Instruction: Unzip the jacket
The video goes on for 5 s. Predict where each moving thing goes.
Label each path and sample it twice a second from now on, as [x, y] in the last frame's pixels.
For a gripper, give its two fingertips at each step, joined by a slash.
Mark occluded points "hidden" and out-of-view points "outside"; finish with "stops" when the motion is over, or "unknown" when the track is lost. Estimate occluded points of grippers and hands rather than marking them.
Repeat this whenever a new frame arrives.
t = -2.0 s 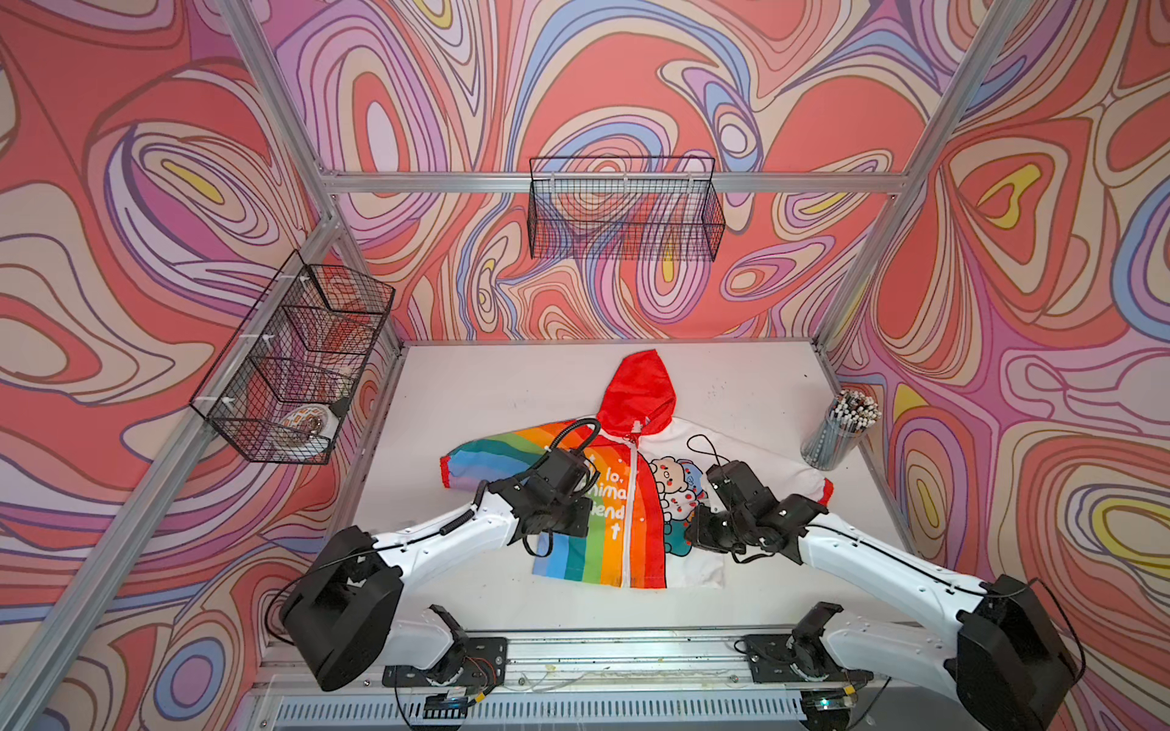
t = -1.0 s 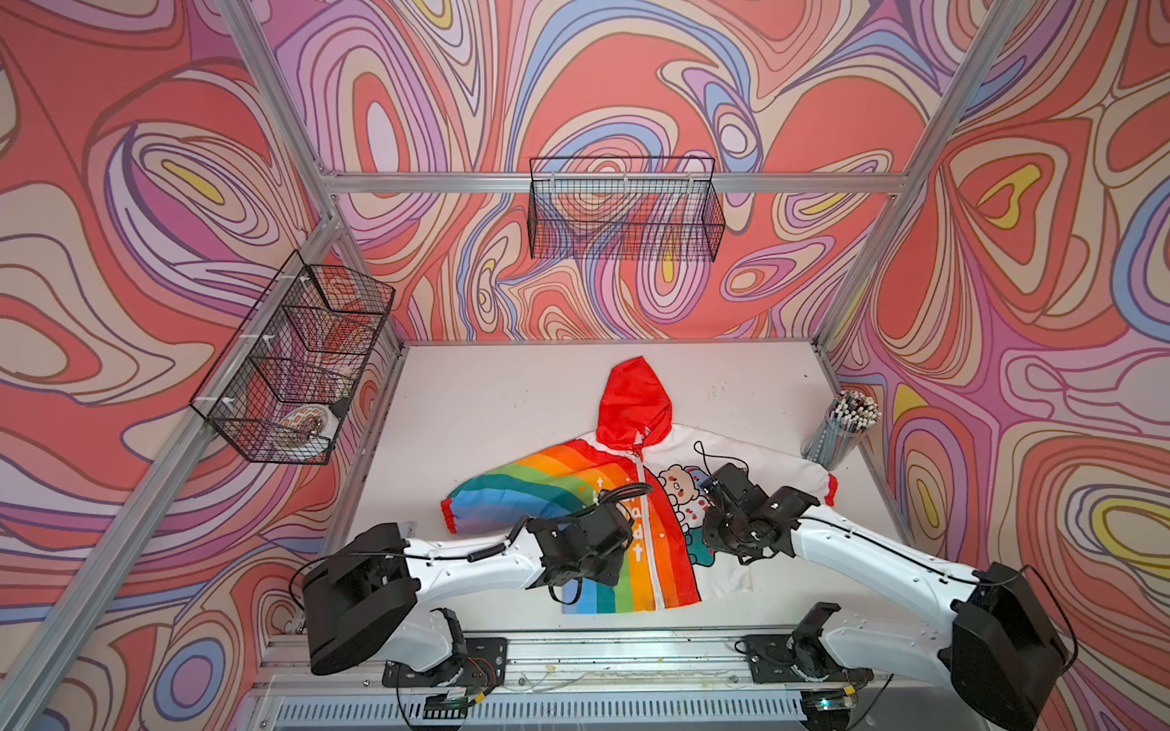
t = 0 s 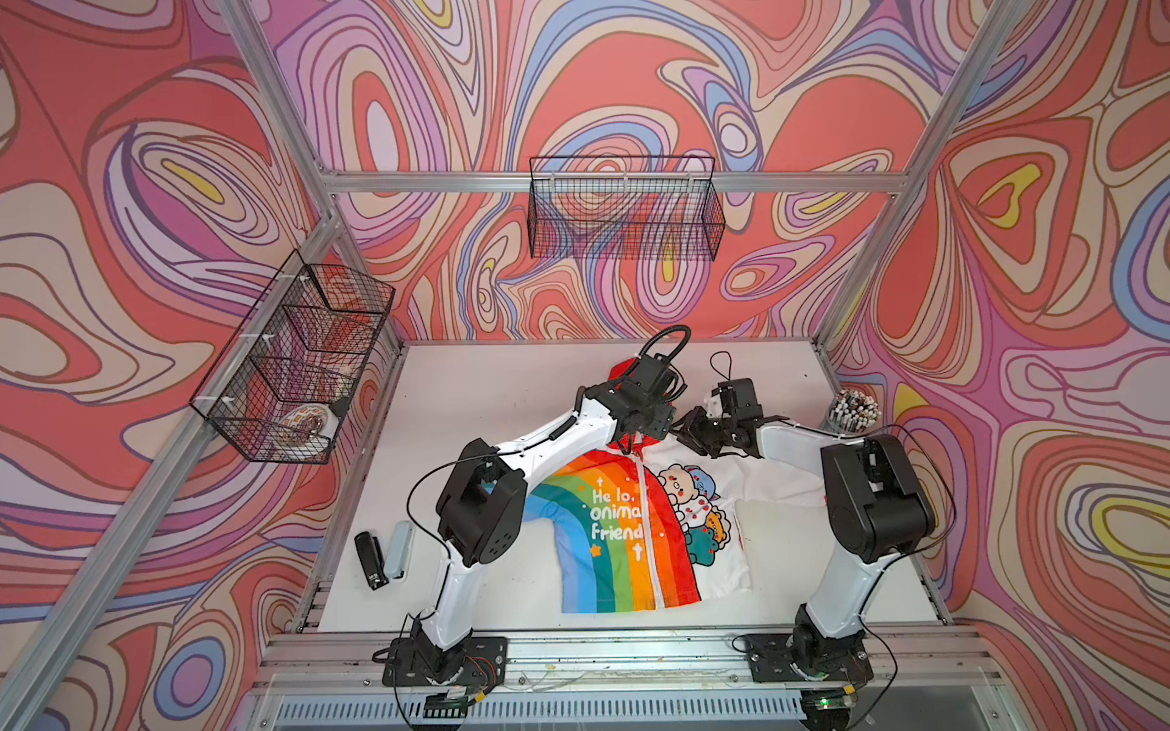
robot's left gripper: [635, 407]/[665, 419] [633, 418]/[661, 433] [610, 420]/[633, 431] [570, 426]/[590, 432] [567, 430]/[586, 432] [582, 412]/[604, 413] [591, 415]/[592, 415] [574, 420]/[579, 420] [568, 420]/[586, 418] [573, 415]/[588, 413] [578, 420]/[578, 420]
robot's right gripper: [669, 429]/[677, 438] [659, 421]/[669, 431] [663, 426]/[668, 431] [667, 429]/[670, 432] [667, 429]/[671, 432] [667, 429]/[671, 432] [671, 431]/[671, 431] [672, 430]/[674, 431] [658, 408]/[679, 410] [644, 419]/[669, 415] [669, 409]/[680, 408]

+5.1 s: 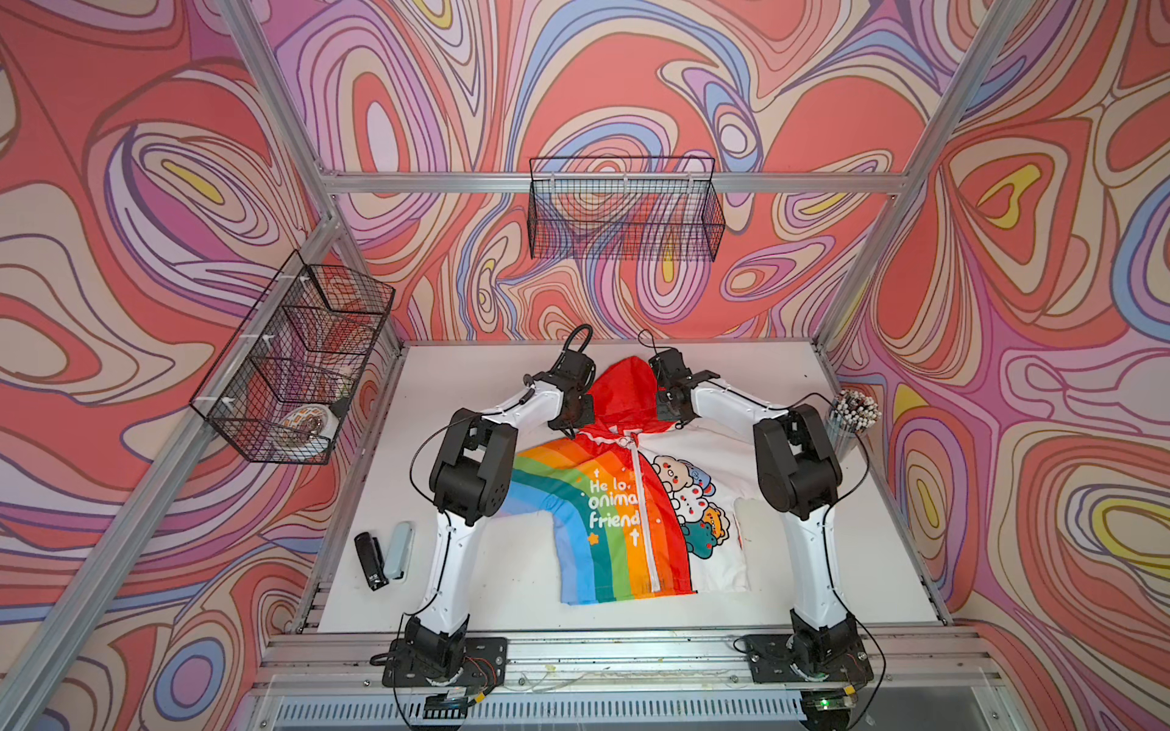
robot's left gripper: [578, 420]/[578, 420] [578, 420]/[578, 420] [562, 391]/[590, 387] [592, 373]/[619, 374] [599, 368]/[622, 371] [593, 387]/[616, 389] [594, 391]/[604, 392] [597, 390]/[597, 390] [592, 385]/[598, 384] [575, 382]/[584, 379] [566, 385]/[588, 375]
robot's right gripper: [675, 407]/[683, 407] [694, 407]/[696, 408] [691, 395]/[706, 399] [666, 415]/[673, 417] [657, 449]/[662, 450] [653, 457]/[657, 458] [658, 471]/[661, 472] [665, 489]/[665, 489] [669, 497]/[670, 497] [670, 498]/[670, 498] [665, 468]/[671, 469]

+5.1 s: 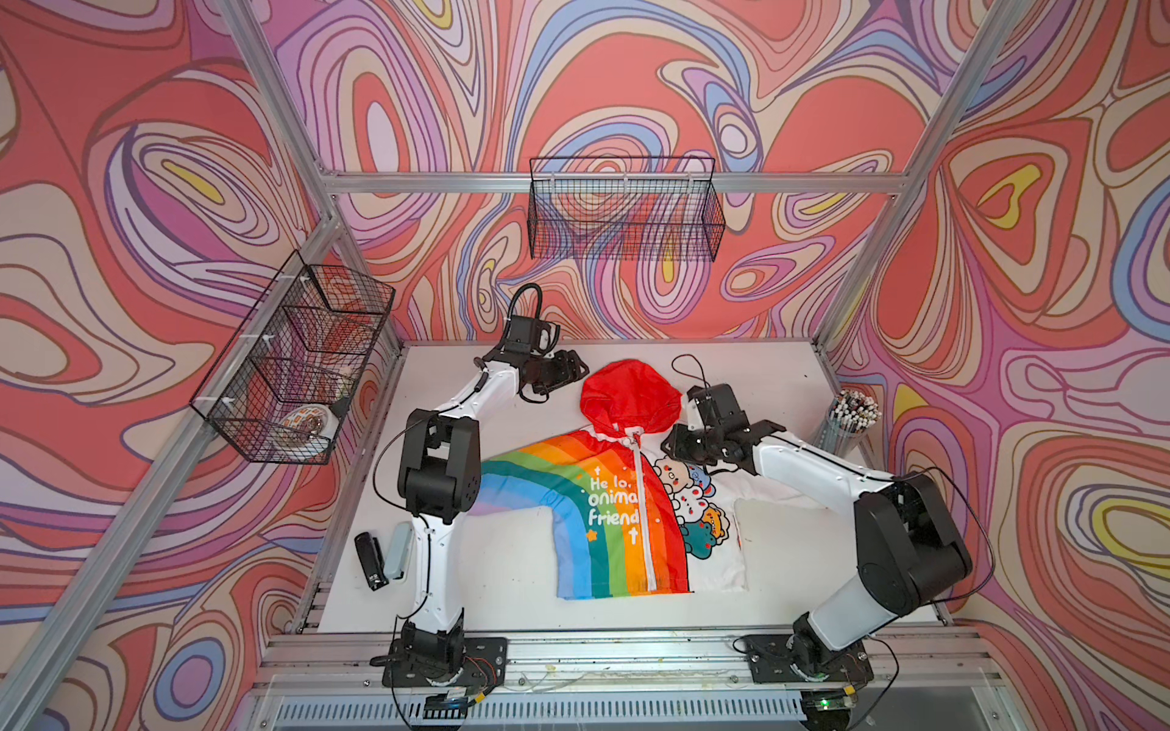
robot's left gripper: [567, 381]/[589, 371] [577, 400]/[598, 388] [582, 410]/[597, 399] [591, 395]/[591, 395] [590, 399]/[590, 399] [587, 395]/[587, 395] [583, 396]/[584, 396] [559, 394]/[588, 380] [553, 421]/[582, 415] [581, 428]/[590, 427] [581, 419]/[587, 418]
robot's right gripper: [662, 446]/[671, 448] [662, 421]/[676, 425] [667, 419]/[681, 424] [668, 399]/[688, 409] [669, 393]/[684, 403] [671, 388]/[671, 388] [679, 380]/[680, 380] [694, 389]/[709, 396] [690, 476]/[701, 478] [675, 485]/[678, 485] [687, 492]/[689, 493]

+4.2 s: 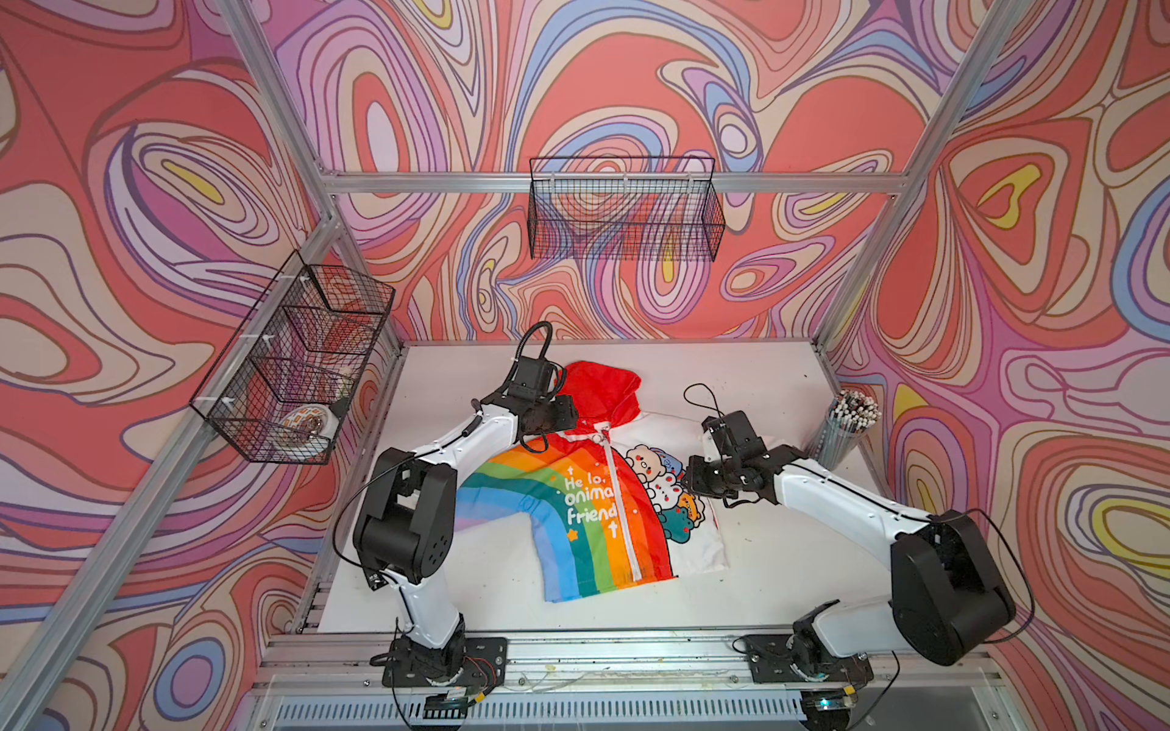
robot's left gripper: [558, 419]/[578, 414] [581, 427]/[587, 426] [590, 410]/[595, 409] [605, 403]/[609, 402] [606, 403]/[610, 403] [606, 403]/[610, 403] [606, 403]/[610, 403] [606, 404]/[610, 404] [604, 403]/[624, 400] [595, 369]/[620, 366] [562, 451]/[567, 450]
robot's right gripper: [682, 481]/[688, 483] [676, 488]/[678, 488] [693, 484]/[695, 484] [712, 485]/[714, 485] [666, 507]/[673, 507] [661, 541]/[677, 539] [670, 549]/[671, 549] [673, 567]/[674, 566] [664, 538]/[675, 537] [668, 460]/[675, 461] [666, 444]/[667, 444]

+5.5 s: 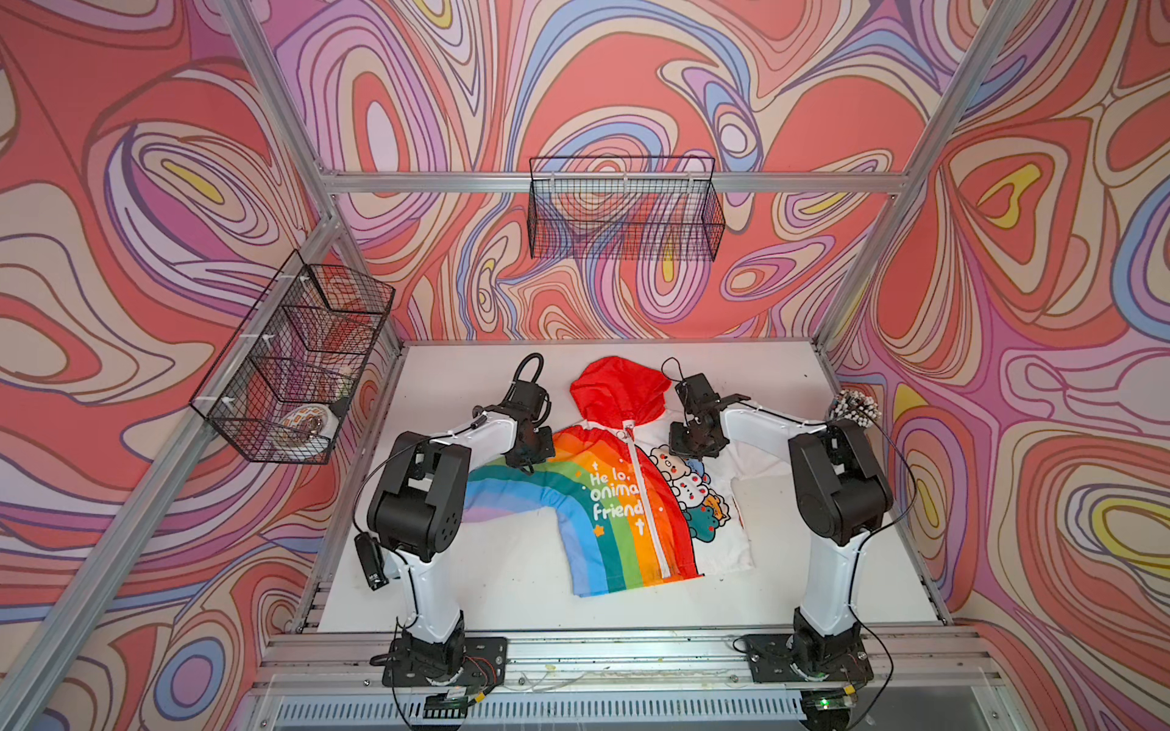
robot's left gripper: [539, 457]/[542, 456] [535, 437]/[538, 436] [529, 408]/[546, 403] [622, 423]/[633, 422] [621, 429]/[629, 428] [619, 426]/[626, 424] [621, 427]/[629, 424] [614, 430]/[629, 426] [617, 431]/[630, 427] [627, 429]/[635, 425] [627, 430]/[634, 426]
robot's right gripper: [680, 451]/[681, 451] [682, 457]/[683, 457] [667, 436]/[669, 436] [640, 431]/[645, 432] [627, 432]/[636, 433] stops

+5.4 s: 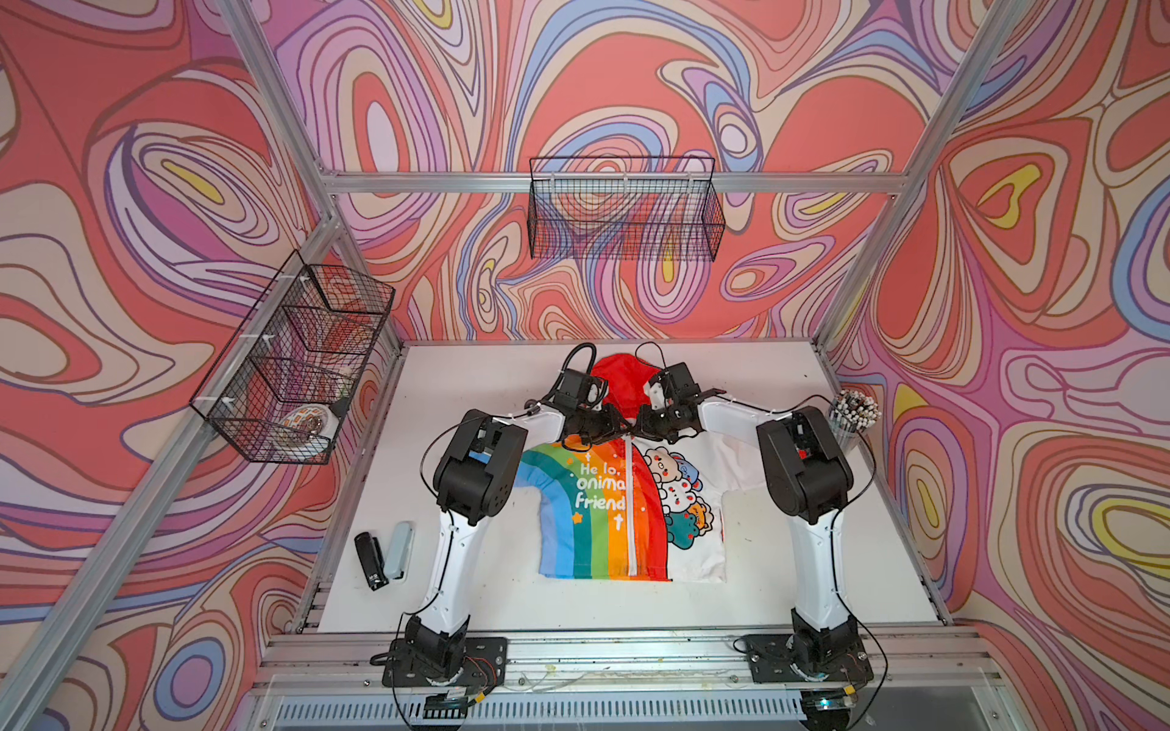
robot's right gripper: [632, 433]/[632, 433] [625, 431]/[627, 432] [623, 428]/[630, 431] [626, 431]/[629, 432] [627, 431]/[628, 432] [632, 427]/[637, 429] [626, 406]/[630, 407] [615, 415]/[624, 418] [614, 420]/[622, 423] stops

